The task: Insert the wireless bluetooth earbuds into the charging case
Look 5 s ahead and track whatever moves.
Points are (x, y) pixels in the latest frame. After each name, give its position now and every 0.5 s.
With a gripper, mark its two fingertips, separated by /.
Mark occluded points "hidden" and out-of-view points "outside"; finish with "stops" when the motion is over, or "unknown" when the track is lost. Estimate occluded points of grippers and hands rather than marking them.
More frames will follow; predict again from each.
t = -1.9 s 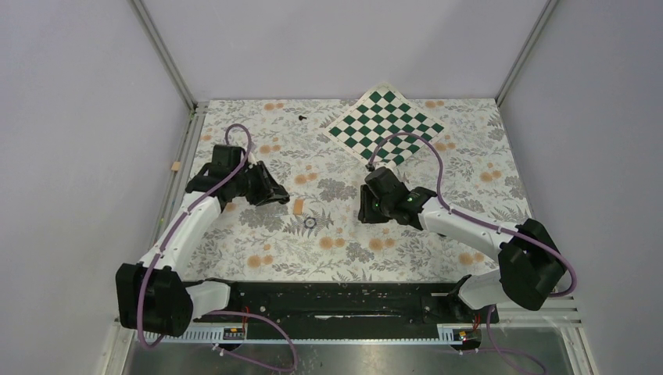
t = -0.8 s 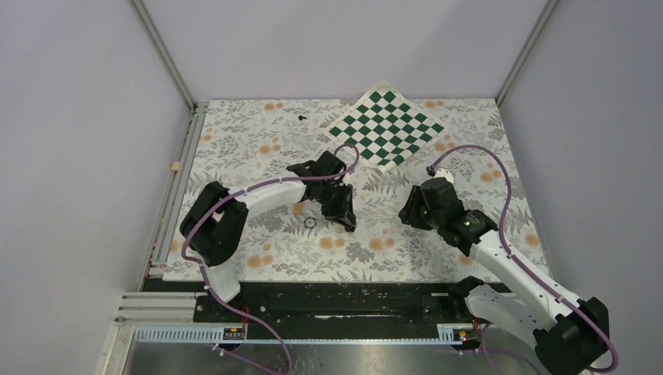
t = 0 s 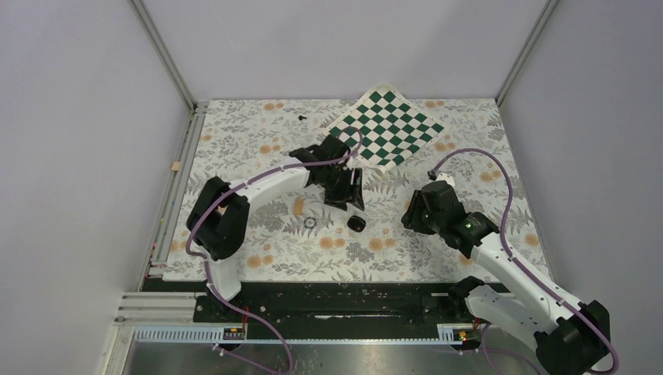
robot's left gripper: (347, 208)/(362, 207) (298, 127)/(319, 115) (300, 126)/(310, 111) (305, 124)/(305, 108) (306, 124)/(302, 114) (293, 130)/(293, 117) (281, 116)/(299, 109) (291, 113)/(312, 115) (295, 121)/(314, 115) (297, 103)/(307, 91) (301, 112)/(308, 98)
robot's right gripper: (403, 219)/(412, 221) (400, 220)/(409, 222) (392, 225)/(401, 228) (389, 222)/(398, 224) (388, 221)/(397, 223) (387, 221)/(396, 224) (382, 223)/(391, 225) (379, 225)/(388, 227) (378, 223)/(386, 225) stops

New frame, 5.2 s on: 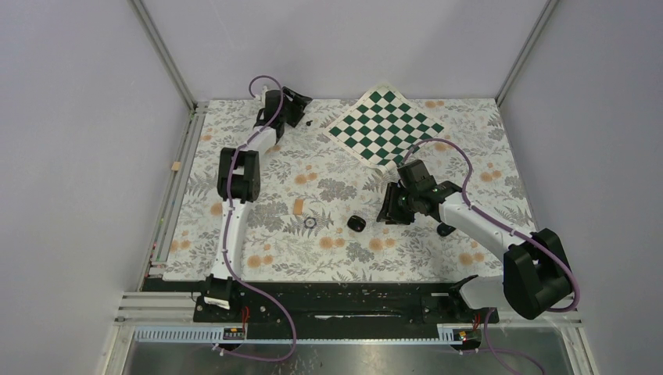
small black earbud: (309, 123) (312, 125) (320, 130) hidden hidden hidden hidden (331, 141) (335, 149) (338, 164) (341, 181)
robot's left gripper: (303, 113)/(310, 100) (311, 122)/(317, 109) (322, 127)/(330, 116) (330, 140)/(339, 131) (327, 150)/(338, 141) (321, 133)/(333, 124) (327, 131)/(337, 120) (333, 133)/(342, 122) (337, 142)/(346, 132) (348, 165)/(357, 155) (344, 186)/(355, 176)

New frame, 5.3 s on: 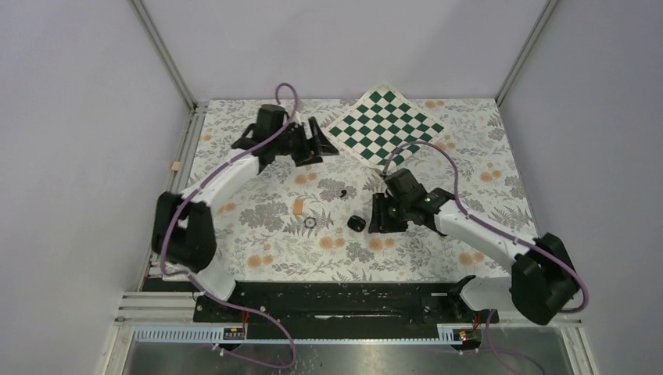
black charging case: (356, 223) (356, 223) (359, 222) (353, 219) (343, 198) (349, 194) (349, 201) (349, 201) (348, 195) stops
robot's left gripper: (322, 159)/(337, 152) (266, 187)/(287, 176) (267, 192)/(288, 180) (280, 196)/(298, 185) (317, 208)/(330, 205) (321, 206)/(339, 210) (338, 199)/(355, 202) (341, 199)/(355, 201) (343, 198)/(356, 202) (345, 195)/(349, 196) (337, 194)/(340, 194)
robot's right gripper: (369, 231)/(380, 230) (354, 228)/(374, 219) (353, 226)/(365, 218) (346, 220)/(358, 215) (338, 193)/(342, 200) (344, 189)/(349, 198) (345, 196)/(352, 205) (345, 196)/(352, 206) (343, 190)/(349, 200) (343, 189)/(349, 199) (351, 179)/(359, 196)

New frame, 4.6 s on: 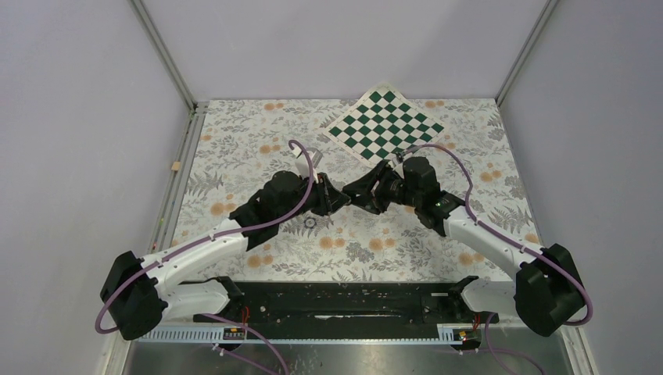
black charging case: (348, 195) (344, 190) (340, 180) (340, 178) (340, 179) (340, 180) (336, 193) (331, 207) stops
robot's left gripper: (345, 196)/(349, 197) (331, 191)/(334, 191) (335, 182)/(336, 182) (335, 181)/(336, 181) (335, 182)/(336, 181) (333, 181)/(334, 180) (332, 192)/(336, 188) (326, 209)/(330, 205) stops
robot's right gripper: (344, 189)/(349, 200) (355, 178)/(363, 193) (348, 184)/(354, 193) (342, 179)/(346, 187) (346, 189)/(351, 197) (346, 192)/(356, 193) (351, 216)/(364, 199) (335, 223)/(346, 200) (329, 219)/(335, 203) (330, 213)/(335, 205) (333, 214)/(340, 200)

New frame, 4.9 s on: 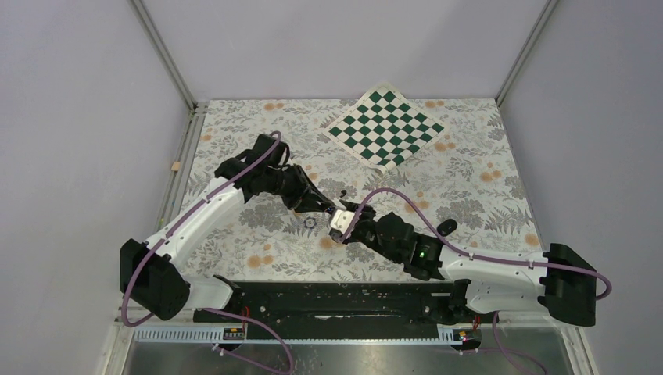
robot's right gripper: (332, 215)/(339, 200) (336, 213)/(344, 198) (342, 214)/(353, 198) (334, 229)/(345, 207) (323, 214)/(329, 203) (329, 214)/(339, 195) (335, 208)/(347, 190) (344, 203)/(357, 186) (343, 217)/(354, 199) (322, 214)/(331, 195) (326, 208)/(336, 190)

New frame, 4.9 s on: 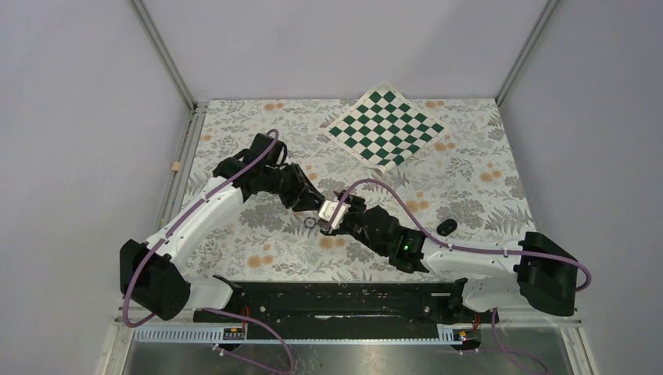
robot's right gripper: (325, 209)/(334, 191) (336, 202)/(347, 185) (339, 206)/(350, 188) (343, 210)/(354, 192) (326, 219)/(335, 200) (322, 212)/(331, 193) (333, 208)/(344, 191) (337, 208)/(345, 196) (333, 210)/(341, 197) (330, 208)/(333, 201) (330, 207)/(332, 203)

